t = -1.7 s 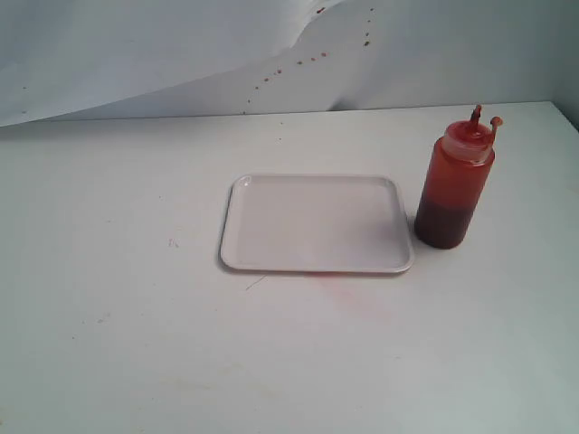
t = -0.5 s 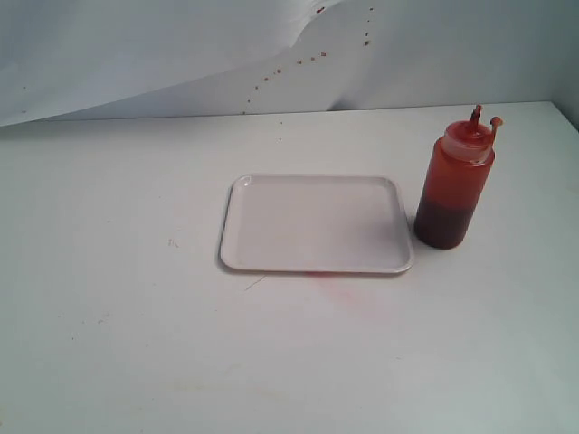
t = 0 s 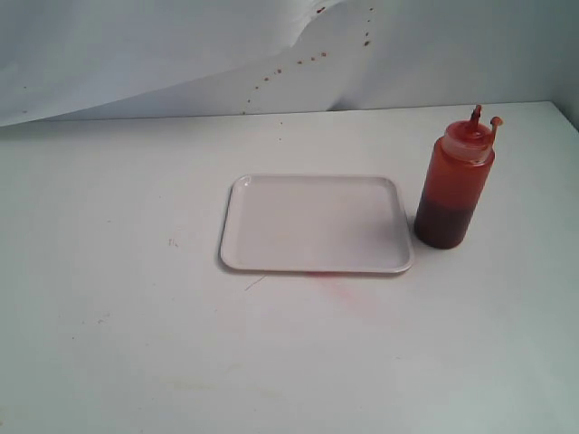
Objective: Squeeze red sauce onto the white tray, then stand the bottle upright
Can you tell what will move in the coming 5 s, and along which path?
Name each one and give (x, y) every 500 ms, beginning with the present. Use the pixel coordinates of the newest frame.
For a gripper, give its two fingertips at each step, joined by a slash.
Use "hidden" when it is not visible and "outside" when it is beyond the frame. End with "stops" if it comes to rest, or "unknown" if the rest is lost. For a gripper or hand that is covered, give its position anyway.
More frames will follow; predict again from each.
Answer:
robot's left gripper: outside (262, 106)/(262, 106) (352, 130)/(352, 130) (418, 179)/(422, 183) (410, 202)/(423, 216) (398, 187)/(438, 234) (389, 206)/(427, 254) (391, 202)/(425, 258) (415, 188)/(461, 239) (431, 188)/(485, 228) (435, 202)/(472, 229)

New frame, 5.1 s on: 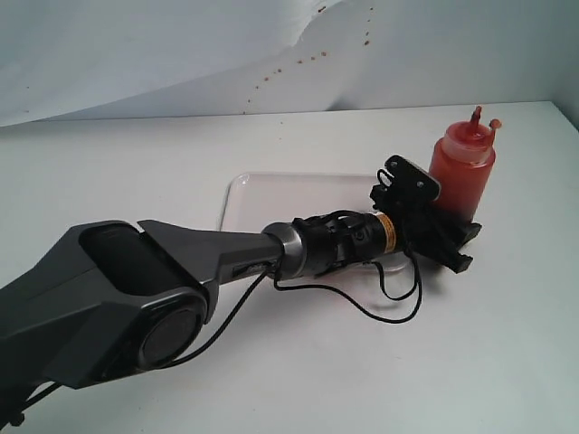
red sauce squeeze bottle: (458, 184) (496, 97) (411, 27) (333, 31) (293, 72) (282, 91) (280, 89) (283, 89) stops
robot's left gripper: (438, 202)/(475, 229) (470, 138)/(510, 172) (376, 32)/(423, 78) outside/(249, 64) (229, 34)/(215, 99) (221, 16)/(198, 77) (222, 15)/(198, 76) (222, 15)/(198, 76) (230, 17)/(205, 77) stops
robot's right gripper: outside outside outside outside outside (475, 144)/(475, 144) (457, 136)/(457, 136) (358, 145)/(413, 63) (319, 158)/(369, 74) (269, 128)/(320, 51) (260, 110)/(298, 61)

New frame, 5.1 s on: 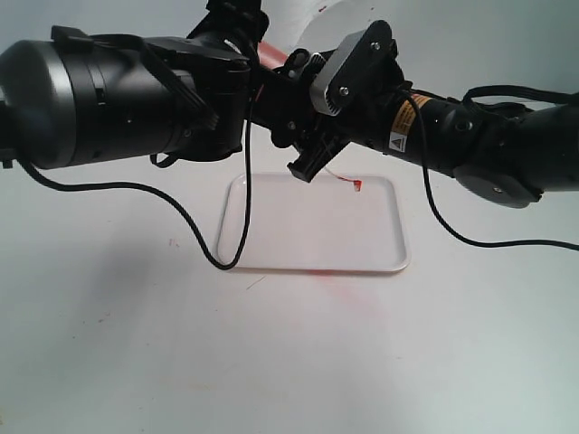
robot's right gripper: (260, 110)/(297, 62) (260, 110)/(298, 62) (256, 129)/(314, 71) (282, 122)/(341, 62) (272, 134)/(326, 71) (296, 94)/(297, 93) (272, 152)/(313, 75) (257, 128)/(305, 60) (267, 115)/(301, 68) stops

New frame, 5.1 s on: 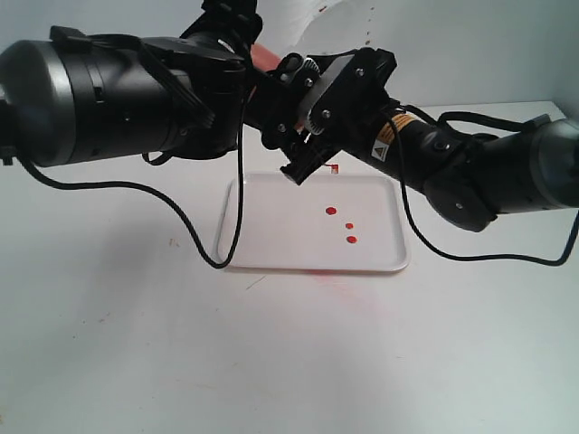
red sauce squeeze bottle: (277, 88) (281, 90) (282, 89) (281, 88) (281, 86) (285, 84) (293, 66) (290, 46) (363, 34) (449, 53) (473, 77)
robot's left gripper: (230, 18)/(201, 76) (236, 21)/(206, 77) (238, 18)/(207, 74) (238, 17)/(207, 74) (238, 15)/(207, 72) (235, 15)/(207, 73) (224, 20)/(220, 85) (212, 42)/(257, 99) (315, 57)/(362, 113) (401, 78)/(448, 135) (435, 121)/(475, 181)
robot's right gripper: (266, 116)/(312, 62) (272, 139)/(328, 80) (271, 124)/(310, 80) (271, 124)/(310, 80) (272, 121)/(325, 75) (271, 142)/(331, 88) (344, 9)/outside (507, 7)/outside (430, 74)/(505, 79) (408, 55)/(470, 38) (432, 41)/(475, 37)

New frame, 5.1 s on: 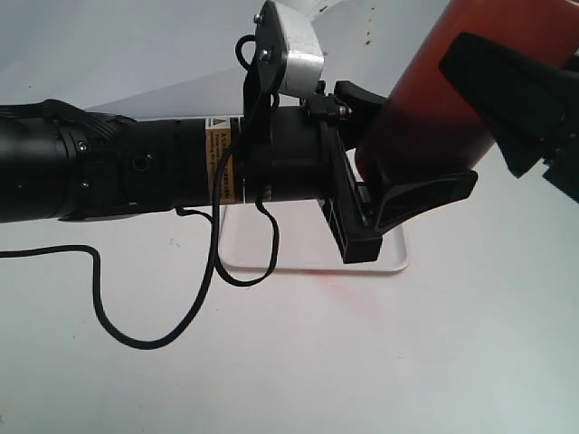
red sauce squeeze bottle: (475, 81) (475, 81) (483, 75) (490, 84) (470, 125) (455, 160) (458, 168) (455, 171) (459, 184) stops
robot's left gripper: (435, 121)/(476, 181) (436, 121)/(476, 181) (434, 113)/(483, 184) (442, 113)/(497, 214) (419, 120)/(475, 213) (389, 124)/(447, 208) (389, 124)/(447, 208) (389, 124)/(447, 208) (389, 124)/(447, 208) (388, 126)/(448, 206) (307, 8)/(391, 78)
robot's right gripper: (431, 43)/(477, 36) (433, 42)/(484, 29) (444, 33)/(496, 24) (489, 58)/(558, 53) (444, 165)/(501, 154) (434, 155)/(486, 145) (432, 164)/(483, 152) (426, 165)/(482, 151) (412, 94)/(483, 74) outside outside

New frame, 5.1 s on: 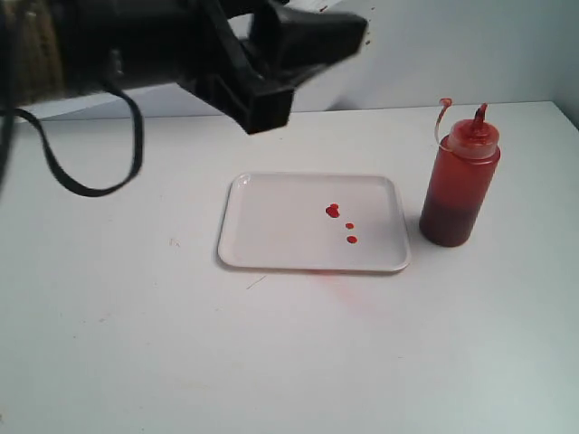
robot's left gripper: outside/(359, 23) outside outside outside outside outside outside outside outside stops

